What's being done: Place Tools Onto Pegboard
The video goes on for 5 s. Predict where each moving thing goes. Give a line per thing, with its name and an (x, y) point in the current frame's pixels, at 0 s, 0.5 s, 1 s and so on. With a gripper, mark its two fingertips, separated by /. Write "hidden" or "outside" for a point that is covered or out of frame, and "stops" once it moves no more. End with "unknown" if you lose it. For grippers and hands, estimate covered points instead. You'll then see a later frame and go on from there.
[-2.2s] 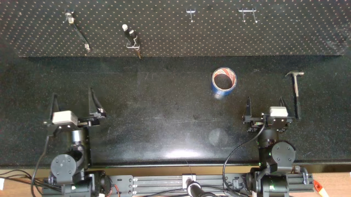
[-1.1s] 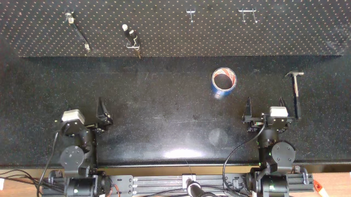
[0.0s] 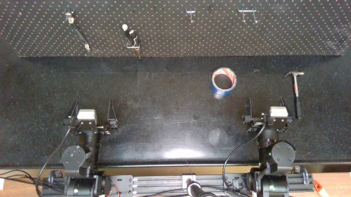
robot's right gripper: (251, 100)/(281, 101) (252, 100)/(282, 101) (255, 93)/(286, 95) (242, 60)/(275, 57) (209, 83)/(234, 81) (205, 89)/(229, 87) (205, 85)/(229, 86) (211, 86)/(223, 87) (214, 86)/(220, 86) stops

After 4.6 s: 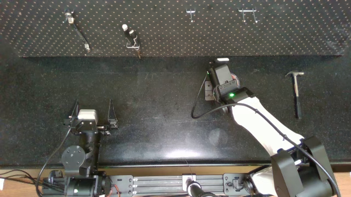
blue tape roll: (227, 85) hidden hidden (205, 35) (193, 30) (194, 30) (192, 27) (191, 24) stops
robot's right gripper: (216, 86)/(218, 86) (217, 86)/(218, 86) (212, 63)/(213, 63) (193, 43)/(194, 42) (181, 38)/(182, 38) (184, 38)/(185, 37) (182, 36)/(183, 36) (181, 35)/(187, 32) (171, 41)/(196, 27) (182, 50)/(208, 35) (251, 28)/(286, 26)

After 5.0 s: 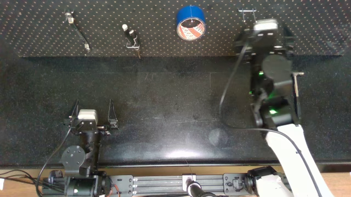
robot's right gripper: (251, 28)/(286, 26) (299, 28)/(334, 38) (329, 66)/outside (336, 68)/outside (344, 69)/outside (318, 91)/(349, 100) (299, 106)/(327, 105) (298, 116)/(325, 117) (296, 113)/(323, 113) (292, 109)/(318, 111) (290, 111)/(315, 111)

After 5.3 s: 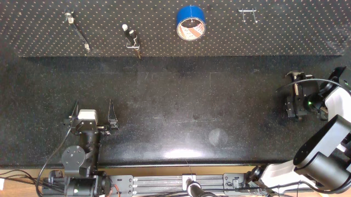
claw hammer with black handle: (296, 94) (296, 94) (296, 94) (296, 94) (296, 94) (295, 94) (295, 94) (295, 94) (294, 93) (290, 82) (285, 66)
robot's right gripper: (289, 111)/(314, 110) (295, 112)/(312, 111) (296, 112)/(309, 111) (298, 111)/(307, 111) (300, 112)/(305, 112) (301, 113)/(304, 113) (302, 113)/(304, 113) (302, 113)/(304, 113) (301, 111)/(302, 111) (299, 104)/(300, 104) (307, 78)/(308, 79)

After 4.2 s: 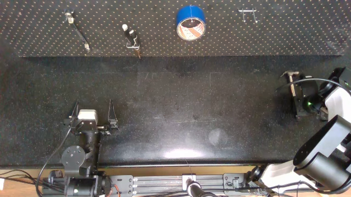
claw hammer with black handle: (293, 92) (288, 77) (283, 61) (278, 45) (262, 34) (258, 33) (254, 33) (250, 32) (246, 30) (245, 27) (245, 27)
robot's right gripper: (300, 112)/(301, 112) (305, 88)/(306, 89) (295, 77)/(296, 78) (275, 61)/(276, 61) (262, 53)/(263, 53) (257, 53)/(258, 53) (254, 55)/(255, 54) (251, 55)/(252, 55) (239, 55)/(252, 54) (231, 52)/(258, 49) (243, 48)/(275, 45)

